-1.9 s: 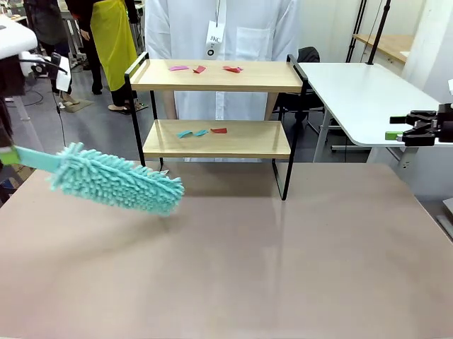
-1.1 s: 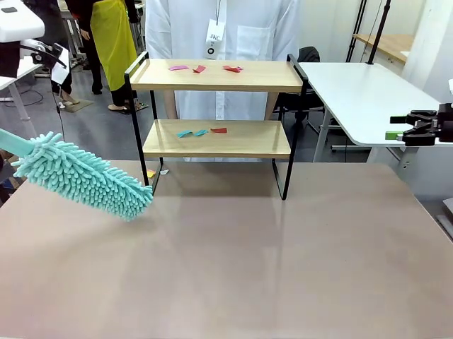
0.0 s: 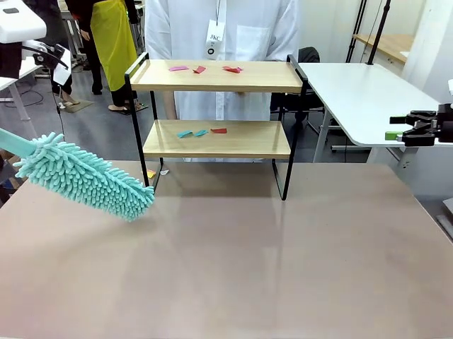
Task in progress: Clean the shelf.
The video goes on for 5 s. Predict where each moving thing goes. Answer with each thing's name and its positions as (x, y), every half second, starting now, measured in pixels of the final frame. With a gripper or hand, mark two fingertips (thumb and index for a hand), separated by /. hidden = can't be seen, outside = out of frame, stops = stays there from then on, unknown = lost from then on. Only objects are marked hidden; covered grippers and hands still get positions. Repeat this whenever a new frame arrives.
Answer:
turquoise microfiber duster: (71, 172) (71, 172) (71, 172) (71, 172) (71, 173) (108, 155) (180, 82) (234, 23) (257, 0) (268, 0) (273, 1)
human hand: outside (193, 42)/(189, 44) (195, 56)/(188, 58) (195, 60)/(188, 63) (195, 60)/(188, 63) (195, 60)/(188, 63) outside outside (278, 146)/(283, 157) outside outside
robot's left gripper: outside outside outside outside outside (20, 127)/(22, 123) (89, 87)/(90, 83) (167, 15)/(164, 13) (238, 1)/(231, 1) (261, 11)/(254, 11) (269, 19)/(263, 19)

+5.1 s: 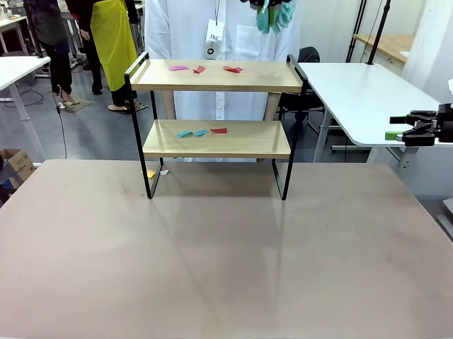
turquoise microfiber duster: (275, 1) (282, 37) (282, 54) (281, 63) (260, 61) (231, 60) (193, 61) (154, 63) (126, 52) (117, 45) (121, 40)
pink paper scrap: (178, 68) (178, 68) (178, 68) (178, 68) (178, 68) (168, 72) (143, 83) (117, 93) (117, 153) (124, 190) (124, 190)
red paper scrap: (199, 69) (199, 69) (199, 69) (199, 69) (199, 69) (188, 75) (162, 89) (136, 102) (131, 148) (135, 175) (135, 175)
red paper scrap: (231, 69) (231, 69) (231, 69) (231, 69) (230, 69) (212, 74) (171, 88) (129, 102) (119, 146) (124, 172) (124, 172)
small pink paper scrap: (239, 69) (239, 69) (239, 69) (239, 69) hidden hidden hidden (134, 95) (154, 149) (167, 186) (167, 186)
robot's left gripper: (270, 22)/(263, 22) (286, 58)/(279, 58) (290, 73)/(283, 74) (288, 81)/(282, 82) (273, 81)/(267, 81) (236, 77)/(230, 77) (204, 78)/(198, 78) (162, 82)/(156, 82) (134, 72)/(127, 71) (118, 61)/(110, 60) (128, 51)/(121, 51)

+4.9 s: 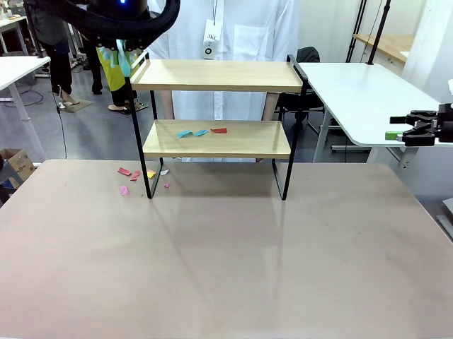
turquoise microfiber duster: (119, 43) (130, 25) (132, 41) (139, 87) (147, 133) (122, 171) (92, 184) (88, 186) stops
human hand: outside outside outside outside outside outside outside outside (242, 137)/(239, 149) (228, 132)/(224, 141) (210, 125)/(204, 130)
robot's left gripper: (126, 58)/(118, 58) (110, 47)/(103, 46) (86, 60)/(82, 58) (76, 83)/(75, 79) (87, 114)/(87, 110) (49, 143)/(51, 140) (8, 144)/(11, 141) stops

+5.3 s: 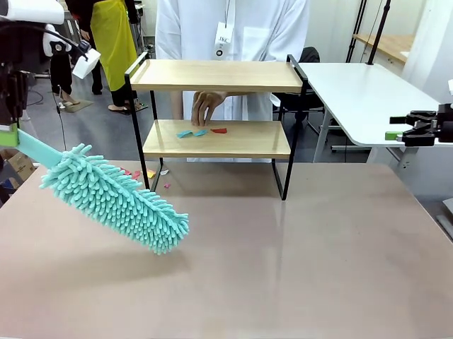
turquoise microfiber duster: (88, 187) (89, 187) (90, 187) (137, 187) (201, 172) (216, 167) (214, 154) (218, 140) (251, 131) (253, 130) (256, 130)
human hand: (199, 121)/(193, 124) (199, 121)/(193, 125) (199, 121)/(193, 125) (198, 120)/(193, 124) (239, 126)/(240, 137) outside outside outside outside outside outside
robot's left gripper: (10, 145)/(13, 142) (10, 145)/(13, 142) (10, 145)/(13, 142) (59, 163)/(62, 160) (138, 177)/(138, 174) (162, 184)/(160, 181) (153, 176)/(151, 174) (178, 162)/(174, 161) (226, 151)/(221, 150) (232, 148)/(227, 147) (240, 148)/(234, 148)

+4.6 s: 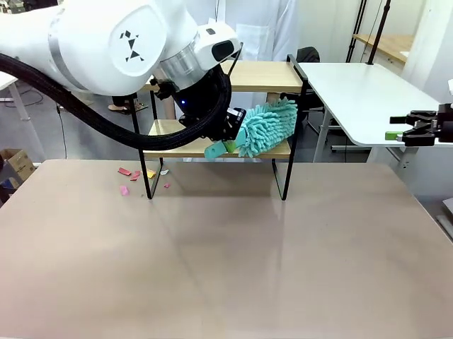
turquoise microfiber duster: (254, 130) (257, 130) (260, 130) (266, 135) (272, 143) (272, 147) (257, 147) (224, 148) (190, 148) (164, 147) (144, 147)
blue paper scrap: hidden hidden hidden (184, 133) (184, 133) (184, 133) (184, 133) hidden hidden hidden (132, 195)
blue paper scrap: hidden hidden hidden (201, 132) (201, 132) (201, 132) (201, 132) hidden hidden hidden (160, 197)
robot's left gripper: (232, 149)/(227, 148) (244, 147)/(238, 147) (256, 149)/(250, 149) (276, 155)/(270, 155) (284, 171)/(278, 171) (285, 174)/(279, 174) (267, 173)/(262, 173) (232, 176)/(227, 176) (189, 178)/(184, 178) (135, 177)/(129, 176) (135, 173)/(129, 173)

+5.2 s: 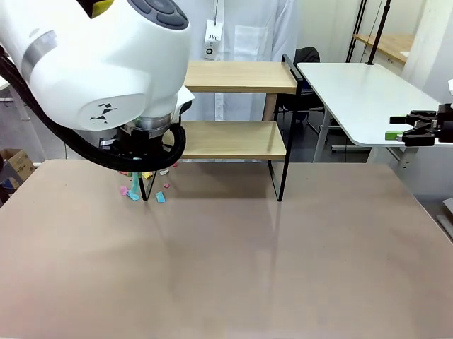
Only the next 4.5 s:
turquoise microfiber duster: (146, 148) (165, 136) (181, 133) (197, 137) (202, 142) (164, 154) (117, 184) (102, 208) stops
robot's left gripper: (138, 173)/(132, 173) (156, 154)/(150, 153) (170, 157)/(166, 156) (165, 168)/(162, 167) (164, 171)/(161, 170) (119, 170)/(117, 168) (38, 176)/(40, 173) (17, 183)/(20, 180) stops

